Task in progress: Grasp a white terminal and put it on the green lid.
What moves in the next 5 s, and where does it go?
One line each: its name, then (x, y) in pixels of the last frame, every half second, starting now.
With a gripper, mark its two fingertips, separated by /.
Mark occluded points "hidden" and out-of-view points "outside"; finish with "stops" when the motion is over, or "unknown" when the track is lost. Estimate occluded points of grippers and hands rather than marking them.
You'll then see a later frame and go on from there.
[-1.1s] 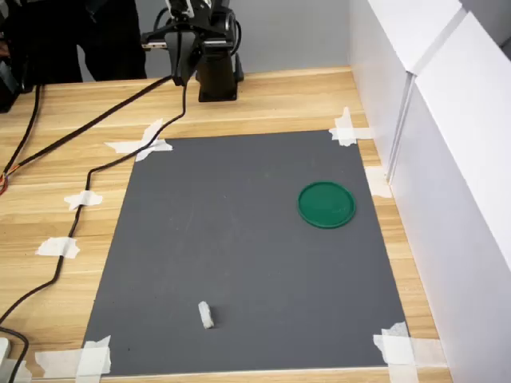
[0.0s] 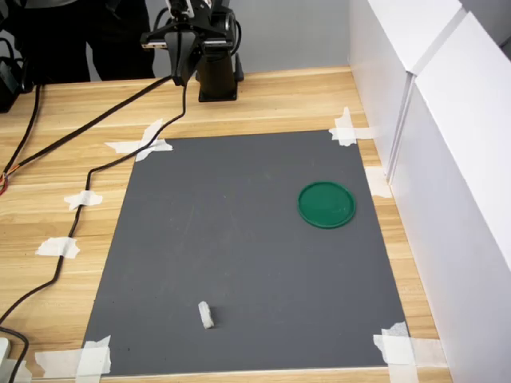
gripper: (181, 83)/(181, 83) (181, 83)/(181, 83) (176, 70)/(176, 70) (170, 82)/(170, 82) (162, 117)/(162, 117) (161, 158)/(161, 158) (176, 200)/(161, 203) (187, 257)/(137, 270) (211, 295)/(167, 309) (219, 305)/(177, 318) (205, 314)/(190, 319)

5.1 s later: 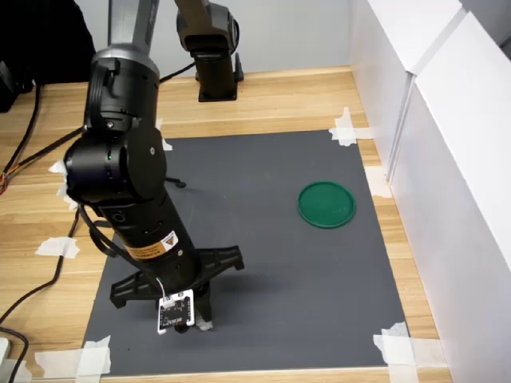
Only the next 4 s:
white terminal: (201, 318) (198, 298) (191, 246) (297, 184) (328, 190) stops
gripper: (204, 314)/(193, 318) (199, 308)/(190, 311) (195, 249)/(186, 252) (295, 177)/(288, 181) (336, 186)/(331, 190) (335, 187)/(318, 201) (337, 143)/(315, 156) (164, 89)/(164, 89) (188, 96)/(188, 96)

